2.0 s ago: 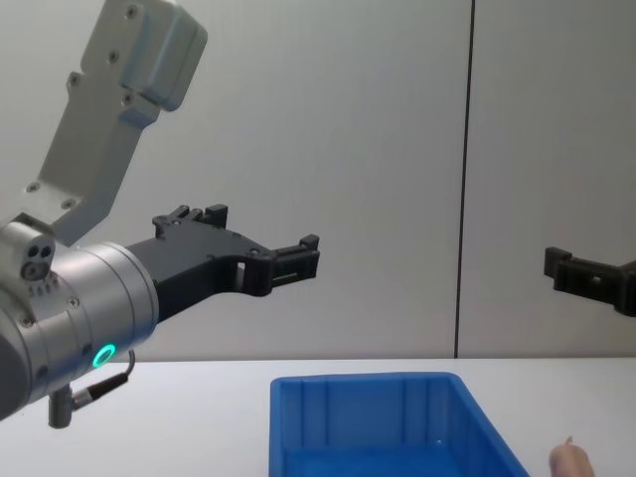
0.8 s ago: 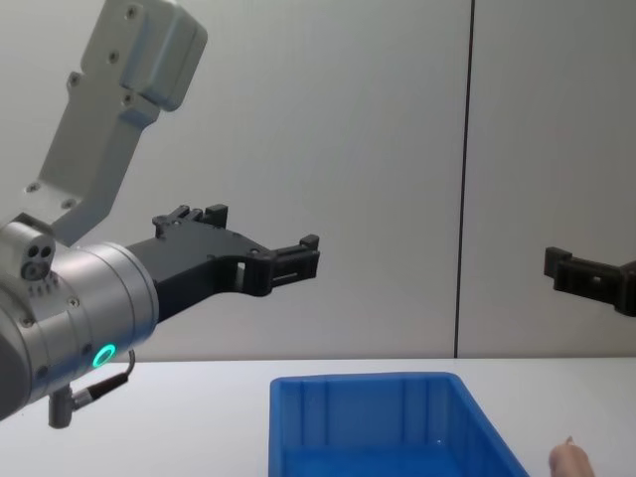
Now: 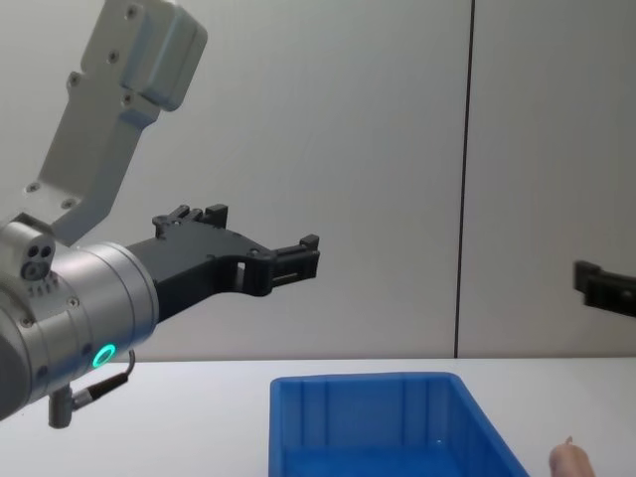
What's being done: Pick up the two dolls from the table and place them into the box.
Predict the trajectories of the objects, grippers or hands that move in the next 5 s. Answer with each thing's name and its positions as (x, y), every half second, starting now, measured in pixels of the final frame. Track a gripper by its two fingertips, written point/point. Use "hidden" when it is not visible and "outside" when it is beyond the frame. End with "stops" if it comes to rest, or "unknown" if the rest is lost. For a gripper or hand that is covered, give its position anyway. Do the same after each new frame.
brown toy dog: hidden hidden hidden hidden hidden hidden hidden hidden (625, 342) (558, 279) (461, 306)
right gripper: (581, 278)/(634, 262) outside outside outside outside outside outside outside outside (554, 279)/(578, 272) (459, 289)/(486, 282)

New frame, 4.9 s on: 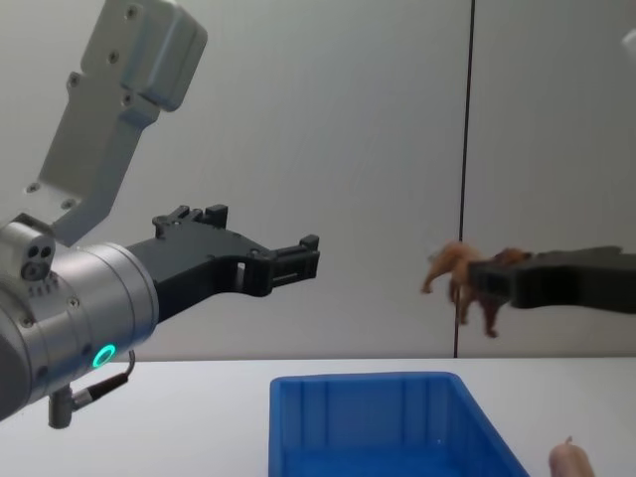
brown toy dog: (474, 281) (409, 405) hidden hidden hidden hidden hidden hidden hidden hidden hidden
right gripper: (474, 277)/(496, 271) (399, 334)/(447, 324) (358, 361)/(422, 348) (384, 314)/(450, 306) (468, 283)/(537, 278) (539, 328)/(608, 322) (561, 387)/(627, 378) (564, 432)/(626, 422) (549, 457)/(607, 445) (530, 467)/(586, 454) (528, 470)/(574, 458)

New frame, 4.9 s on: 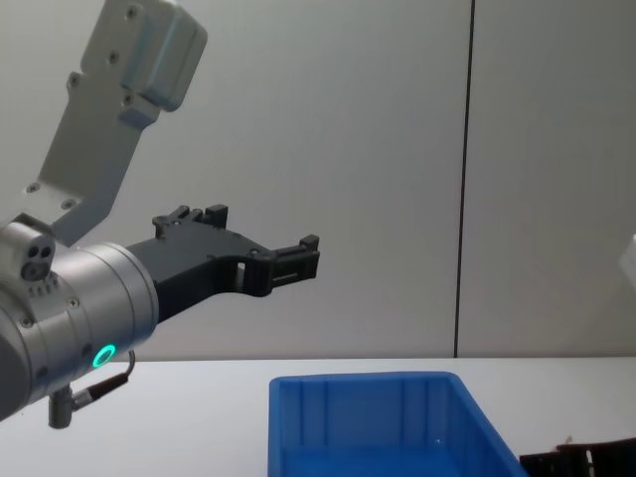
pink toy pig: (573, 473) (566, 474) (565, 454) (559, 382) (501, 309) (460, 373) (419, 437) (410, 458) stops
right gripper: (525, 470)/(574, 457) (541, 471)/(572, 460) (544, 448)/(574, 439) (534, 368)/(564, 363) (476, 296)/(509, 293) (408, 309)/(460, 299) (340, 322)/(411, 304) (368, 293)/(437, 279) (448, 262)/(513, 254) (544, 250)/(581, 244) (620, 240)/(634, 236)

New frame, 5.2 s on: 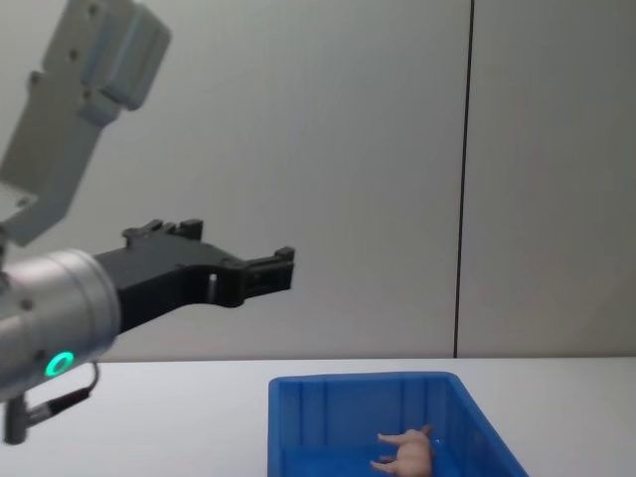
blue toy figure: hidden hidden hidden hidden hidden hidden hidden hidden (145, 391) (202, 320) (296, 324)
left gripper: (194, 232)/(287, 266) (135, 306)/(232, 338) (97, 421)/(193, 456) (91, 471)/(185, 475) (90, 475)/(183, 475) (96, 475)/(166, 475) (107, 475)/(138, 475) (105, 455)/(137, 460) (128, 395)/(161, 405) (184, 325)/(216, 336) (280, 327)/(309, 339)

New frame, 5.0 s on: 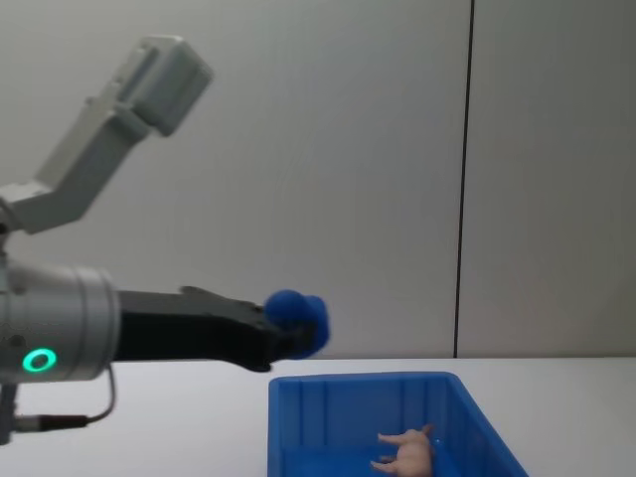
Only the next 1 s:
blue toy figure: (296, 324) (395, 350) hidden
left gripper: (280, 327)/(309, 339) (375, 349)/(413, 365) (373, 331)/(435, 369)

